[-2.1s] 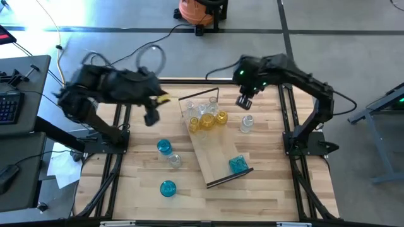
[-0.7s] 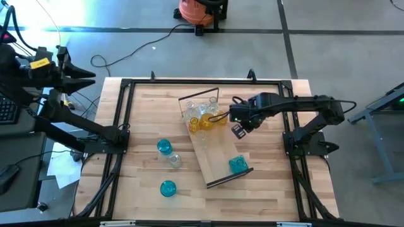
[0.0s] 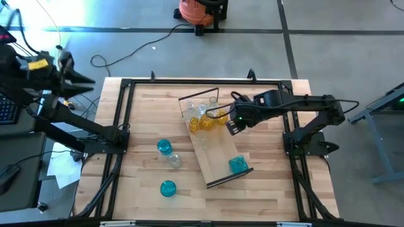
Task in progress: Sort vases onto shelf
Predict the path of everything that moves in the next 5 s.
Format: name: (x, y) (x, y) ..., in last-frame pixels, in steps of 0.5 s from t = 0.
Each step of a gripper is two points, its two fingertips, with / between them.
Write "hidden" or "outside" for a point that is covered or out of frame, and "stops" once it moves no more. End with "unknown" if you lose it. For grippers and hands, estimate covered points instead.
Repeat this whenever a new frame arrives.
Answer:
robot's left gripper: (99, 83)/(98, 88) (133, 119)/(133, 123) (154, 140)/(153, 144) (160, 144)/(159, 148) (164, 145)/(163, 151) (164, 143)/(163, 149) (165, 144)/(164, 150) (163, 143)/(163, 150) (165, 144)/(164, 151) (166, 147)/(166, 153) (165, 148)/(165, 150)
robot's right gripper: (237, 125)/(242, 122) (233, 96)/(239, 92) (239, 92)/(244, 87) (242, 95)/(246, 89) (245, 96)/(249, 90) stops

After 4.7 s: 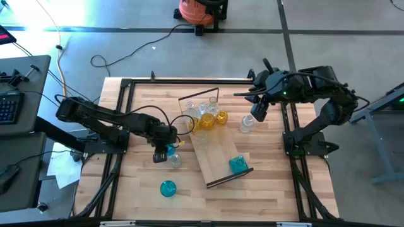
teal round glass vase: (168, 149) (167, 149) (160, 145) (167, 143) (172, 146) (182, 157) (196, 161) (203, 163) (206, 163) (209, 164) (210, 165)
robot's left gripper: (166, 146)/(166, 152) (165, 148)/(165, 149) (158, 144)/(158, 144) (163, 142)/(163, 142) (166, 144)/(166, 145) (178, 155)/(178, 155) (192, 159)/(192, 160) (199, 160)/(198, 160) (203, 159)/(203, 160) (206, 161)/(205, 161) (207, 161)/(207, 162)

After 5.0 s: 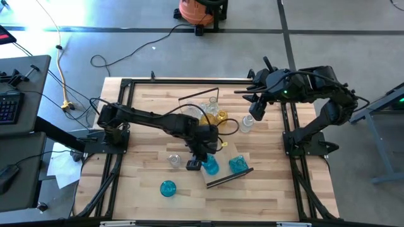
robot's left gripper: (207, 161)/(207, 162) (208, 161)/(207, 162) (205, 167)/(205, 167) (207, 162)/(207, 163) (207, 164)/(206, 164) (206, 169)/(205, 170) (207, 168)/(206, 169) (210, 166)/(207, 170) (216, 163)/(213, 167) (196, 158)/(196, 159) (200, 163)/(200, 163)

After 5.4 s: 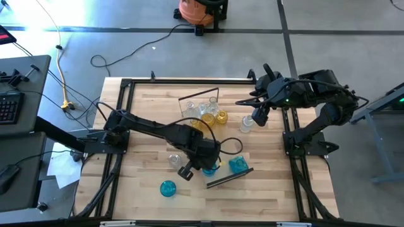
teal round glass vase: (209, 168) (211, 167) (213, 168) (213, 168) (214, 168) (215, 168) (215, 168) (217, 170) stops
robot's left gripper: (203, 167)/(203, 167) (206, 165)/(206, 165) (209, 165)/(209, 165) (210, 168)/(210, 168) (211, 168)/(211, 168) (211, 161)/(211, 161) (212, 164)/(212, 164) (214, 167)/(214, 167) (216, 168)/(216, 168) (211, 164)/(211, 164) (208, 169)/(208, 169)

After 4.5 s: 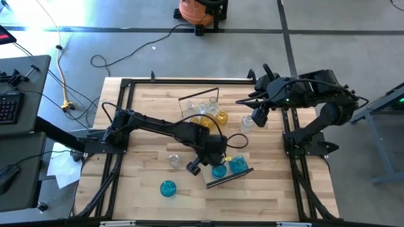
robot's left gripper: (211, 164)/(211, 164) (208, 169)/(208, 169) (211, 170)/(211, 170) (212, 172)/(212, 172) (214, 173)/(214, 173) (215, 171)/(215, 171) (218, 173)/(218, 173) (214, 168)/(214, 168) (215, 165)/(215, 165) (214, 161)/(214, 161) (214, 166)/(214, 166)

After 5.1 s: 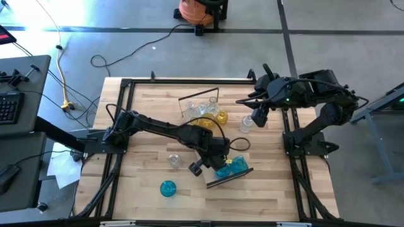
robot's left gripper: (215, 166)/(215, 166) (215, 166)/(215, 166) (215, 163)/(215, 163) (213, 141)/(213, 141) (176, 108)/(176, 108) (146, 97)/(146, 97) (118, 96)/(118, 96) (113, 106)/(113, 106) (122, 113)/(122, 113) (126, 119)/(126, 119) (128, 118)/(128, 118)
robot's right gripper: (245, 104)/(248, 97) (245, 104)/(248, 97) (245, 104)/(248, 97) (245, 104)/(249, 97) (240, 103)/(243, 96) (234, 89)/(238, 84) (231, 86)/(236, 82) (233, 82)/(238, 79) (193, 107)/(198, 103) (177, 134)/(181, 129) (168, 140)/(172, 135)

